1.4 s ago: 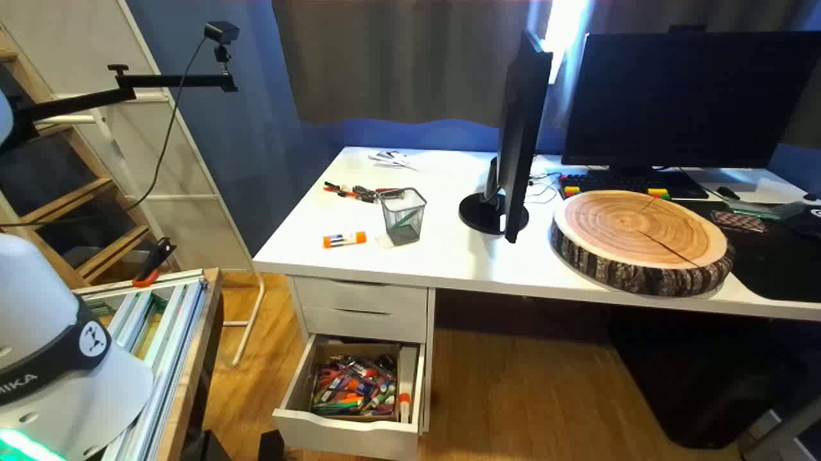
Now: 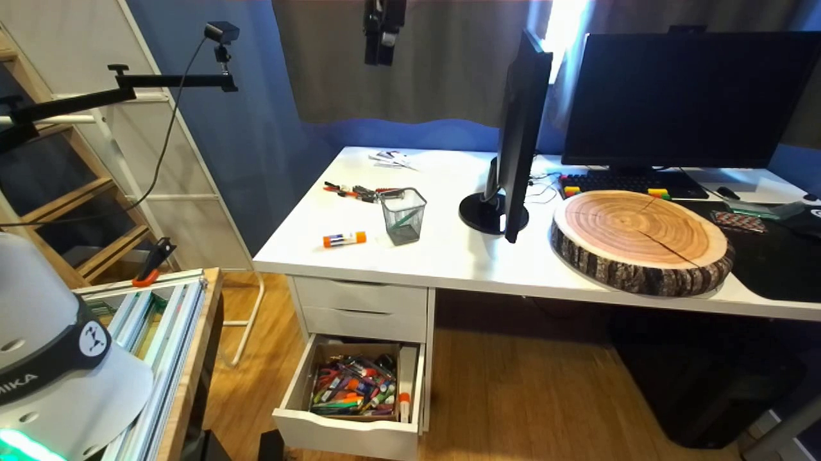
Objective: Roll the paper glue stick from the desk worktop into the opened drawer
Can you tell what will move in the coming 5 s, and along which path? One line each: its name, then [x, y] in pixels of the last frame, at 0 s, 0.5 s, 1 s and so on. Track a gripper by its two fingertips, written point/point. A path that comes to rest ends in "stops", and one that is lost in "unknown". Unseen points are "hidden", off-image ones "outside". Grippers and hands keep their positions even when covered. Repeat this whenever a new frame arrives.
gripper: [387, 63]/[375, 64] [353, 136]/[342, 122] [339, 177]/[326, 159] [341, 183]/[327, 164] [344, 212]/[331, 191] [339, 231]/[332, 210] [344, 243]/[340, 223] [348, 244]/[346, 225] [350, 249]/[349, 230] [352, 255]/[354, 236] [348, 266]/[353, 248]

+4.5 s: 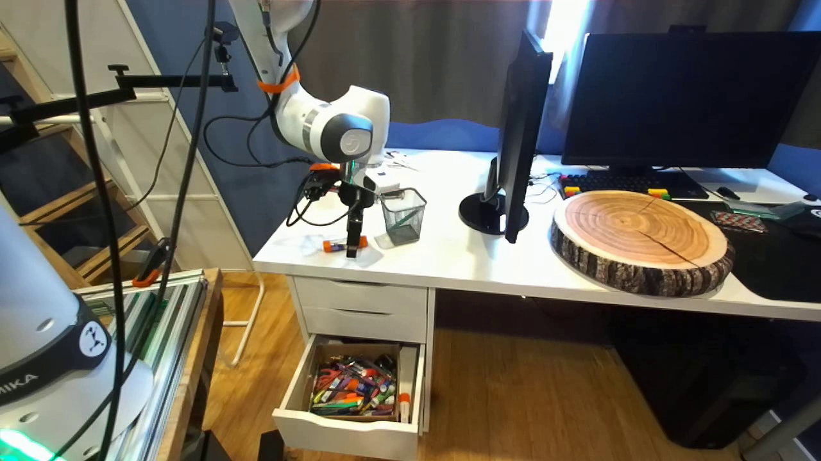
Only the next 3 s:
white and orange glue stick: [345, 245] [345, 252] [347, 263] [353, 334] [357, 371] stops
gripper: [352, 256]/[354, 237] [348, 267]/[353, 249] [344, 276]/[354, 257] [344, 269]/[357, 251] [343, 256]/[355, 237] [338, 229]/[344, 211] [329, 196]/[331, 182]

